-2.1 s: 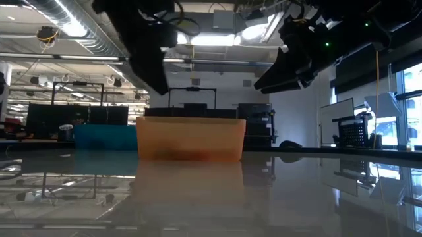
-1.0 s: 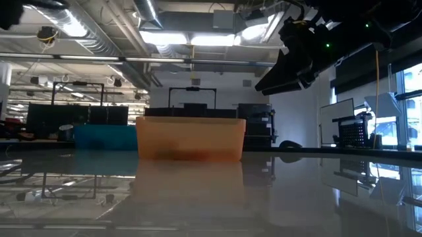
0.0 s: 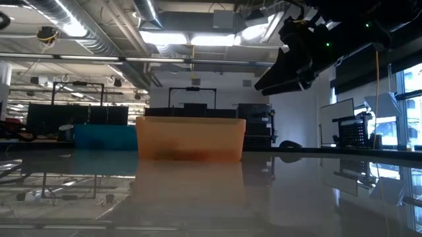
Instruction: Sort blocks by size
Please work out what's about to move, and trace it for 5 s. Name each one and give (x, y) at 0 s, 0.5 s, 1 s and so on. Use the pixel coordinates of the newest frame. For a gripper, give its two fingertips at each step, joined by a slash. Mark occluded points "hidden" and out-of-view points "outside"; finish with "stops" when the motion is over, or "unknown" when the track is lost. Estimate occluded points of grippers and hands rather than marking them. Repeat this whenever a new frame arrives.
small brown block: hidden hidden (29, 71) (137, 68) (182, 90) hidden hidden hidden hidden hidden hidden
robot's left gripper: outside outside (48, 70)/(46, 64) (152, 68)/(155, 66) (186, 89)/(192, 88) (190, 113)/(196, 114) (187, 105)/(197, 104) (163, 76)/(166, 71) (67, 89)/(61, 80) outside outside
robot's right gripper: (256, 88)/(263, 94) (256, 88)/(263, 94) (257, 88)/(263, 94) (257, 88)/(263, 94) (257, 88)/(263, 94) (257, 88)/(263, 94) (257, 88)/(263, 94) (258, 92)/(264, 98) (254, 111)/(261, 113) stops

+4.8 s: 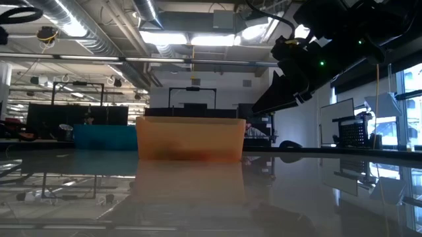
tan wooden block: hidden hidden hidden hidden (40, 93) (159, 79) (183, 99) (193, 114) hidden hidden hidden
robot's left gripper: outside outside outside outside (40, 97)/(29, 94) (159, 77)/(160, 77) (183, 95)/(188, 96) (192, 112)/(198, 113) (184, 101)/(192, 102) (145, 115)/(148, 116) (63, 110)/(60, 111)

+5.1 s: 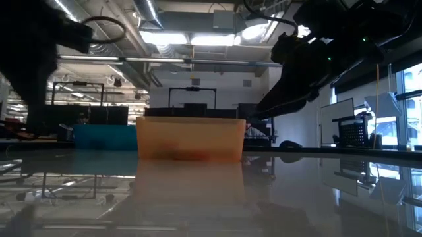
robot's left gripper: (45, 110)/(39, 110) outside outside outside outside outside outside outside outside outside outside

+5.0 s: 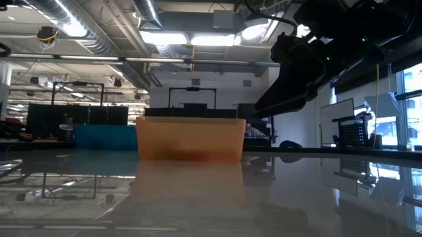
long light blue block: hidden hidden hidden (1, 57) (115, 57) (162, 92) hidden hidden hidden hidden hidden
robot's left gripper: outside outside outside outside (116, 53)/(117, 51) (173, 77)/(174, 76) (184, 114)/(185, 114) (186, 110)/(191, 110) (150, 66)/(151, 59) (39, 66)/(28, 45) outside
robot's right gripper: (257, 108)/(258, 116) (256, 107)/(258, 116) (256, 108)/(258, 116) (255, 109)/(259, 116) (249, 101)/(254, 108) (249, 102)/(254, 109) stops

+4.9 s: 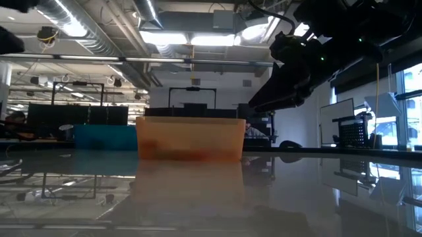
small pinkish block: hidden hidden hidden hidden hidden (178, 64) (202, 91) hidden hidden hidden hidden
robot's left gripper: outside outside outside outside (73, 81)/(64, 72) (181, 65)/(184, 62) (203, 90)/(208, 90) (205, 112)/(211, 113) (199, 104)/(208, 105) (164, 98)/(169, 98) (162, 96)/(165, 94)
robot's right gripper: (251, 104)/(256, 111) (250, 104)/(256, 111) (250, 104)/(256, 111) (250, 104)/(256, 111) (251, 105)/(256, 111) (251, 105)/(256, 111) (251, 105)/(256, 111) (252, 108)/(258, 113) (271, 101)/(273, 106) outside/(407, 84) outside

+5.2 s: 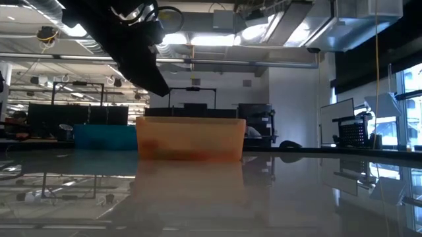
small yellow-green block: hidden hidden hidden hidden (279, 99) (233, 92) (222, 109) hidden hidden hidden hidden
robot's left gripper: (164, 95)/(167, 92) (164, 95)/(167, 93) (166, 92)/(170, 90) (167, 92)/(171, 89) (168, 91)/(172, 88) (169, 90)/(173, 87) (172, 86)/(176, 83) stops
robot's right gripper: outside outside outside outside/(408, 111) (284, 106)/(284, 104) (234, 96)/(237, 97) (220, 113)/(224, 113) (222, 111)/(230, 112) (316, 73)/(310, 81) outside outside

